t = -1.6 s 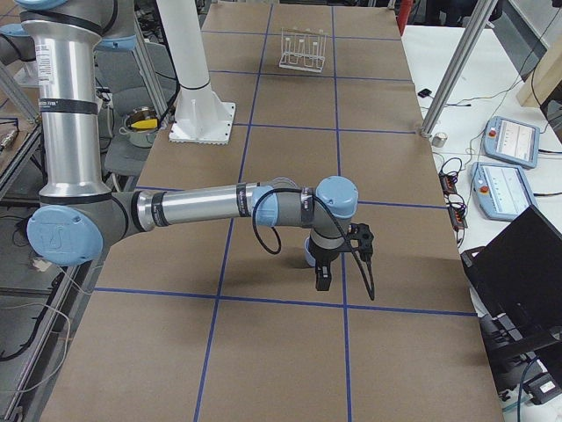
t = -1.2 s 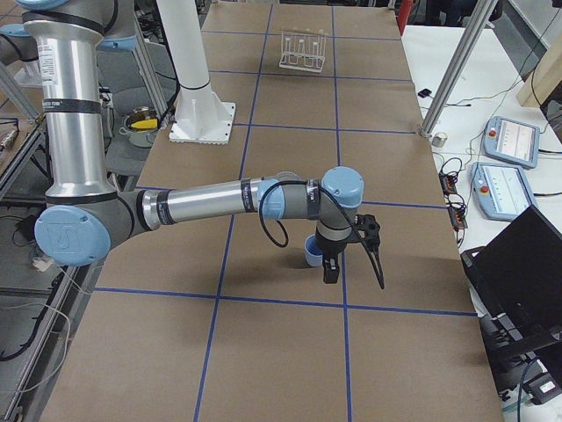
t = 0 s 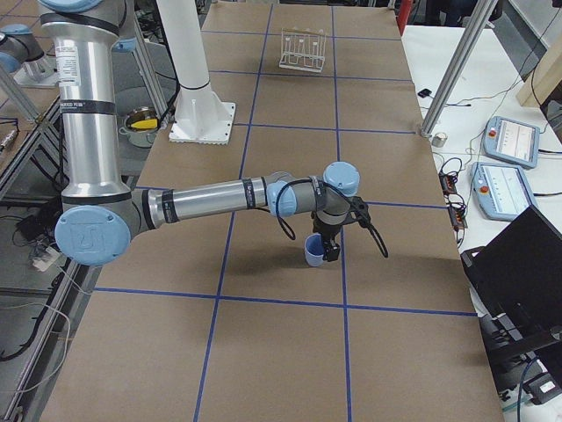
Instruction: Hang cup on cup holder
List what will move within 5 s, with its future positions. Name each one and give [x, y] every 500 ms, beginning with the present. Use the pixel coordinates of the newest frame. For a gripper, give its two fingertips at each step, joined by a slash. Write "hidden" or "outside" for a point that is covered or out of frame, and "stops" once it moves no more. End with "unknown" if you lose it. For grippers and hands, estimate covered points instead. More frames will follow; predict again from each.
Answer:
light blue cup: [313, 251] [313, 251] [314, 251] [314, 250] [314, 250] hidden hidden hidden hidden [295, 76] [289, 65]
robot's left gripper: outside outside outside outside outside outside outside outside [331, 5]/outside [321, 21]/[321, 6] [312, 31]/[315, 10]
robot's right gripper: [315, 234]/[324, 259] [314, 240]/[323, 265] [317, 244]/[326, 268] [319, 253]/[323, 262] [323, 241]/[324, 242] [331, 197]/[332, 198] [332, 152]/[332, 153] [321, 128]/[321, 129] [309, 111]/[309, 112] [299, 90]/[299, 92] [289, 69]/[289, 70]

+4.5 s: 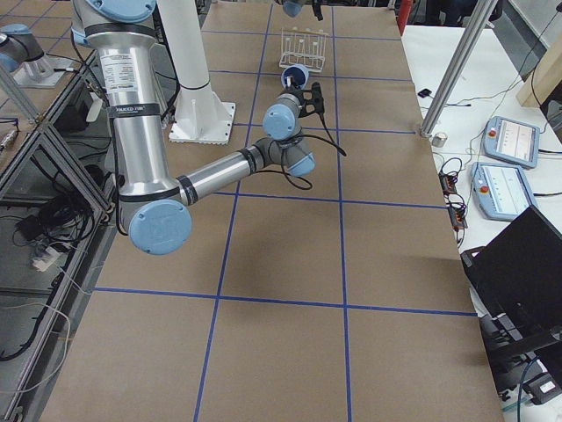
light blue cup: [295, 76] [289, 64] [283, 52] [277, 40] [275, 40] [273, 40] [272, 40] [271, 40] [269, 40] [272, 39] [292, 37]
robot's left gripper: [321, 21]/[321, 6] [311, 32]/[314, 10] [292, 43]/[297, 20] [279, 46]/[284, 22] [274, 48]/[278, 24] [271, 49]/[276, 25] [270, 48]/[275, 26] [270, 46]/[274, 29] [268, 46]/[272, 28] [271, 42]/[275, 25] [283, 44]/[286, 27]
robot's right gripper: [298, 89]/[298, 90] [288, 68]/[289, 69] [283, 55]/[283, 56] [278, 54]/[278, 55] [276, 54]/[276, 55] [275, 55]/[275, 56] [274, 55]/[274, 56] [273, 51]/[274, 58] [271, 45]/[276, 67] [273, 54]/[278, 77] [297, 75]/[301, 100]

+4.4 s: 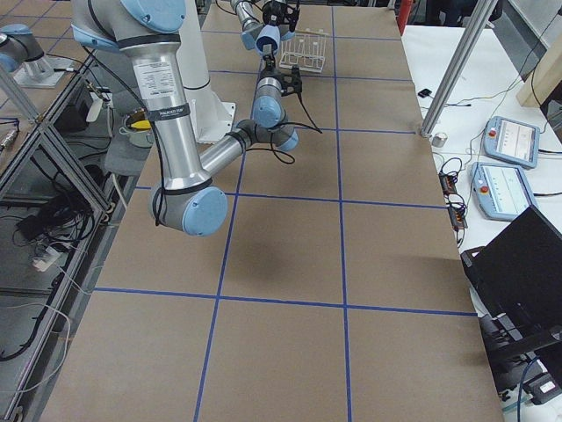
light blue cup: [268, 40] [288, 38] [307, 36] [314, 29] [321, 23] [327, 17] [322, 26] [318, 34] [320, 34] [319, 37] [318, 41]
robot's left gripper: [270, 43]/[274, 26] [278, 43]/[281, 26] [305, 39]/[308, 23] [321, 29]/[323, 20] [329, 10]/[330, 10] [323, 8]/[322, 14] [316, 18]/[315, 26] [321, 23]/[319, 31] [323, 24]/[320, 32] [323, 26]/[320, 34] [322, 30]/[320, 38]
robot's right gripper: [272, 51]/[277, 75] [289, 69]/[293, 93] [336, 104]/[339, 130] [374, 138]/[374, 167] [383, 197]/[388, 223] [352, 239]/[359, 264] [332, 239]/[338, 266] [328, 241]/[334, 268] stops

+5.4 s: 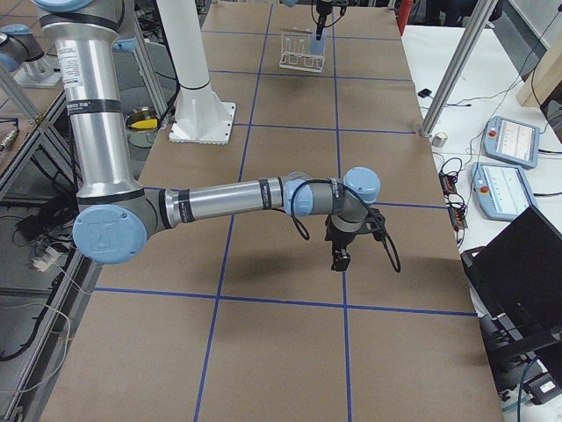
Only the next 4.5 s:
robot's left gripper: [320, 33]/[318, 41] [318, 35]/[316, 43] [319, 32]/[315, 42] [325, 19]/[321, 29] [328, 2]/[326, 10] outside outside outside stops
robot's right gripper: [328, 241]/[334, 268] [328, 242]/[334, 268] [329, 240]/[336, 266] [337, 243]/[346, 269] [334, 252]/[342, 279] [326, 265]/[332, 293] [318, 275]/[320, 306] [316, 278]/[317, 309] stops

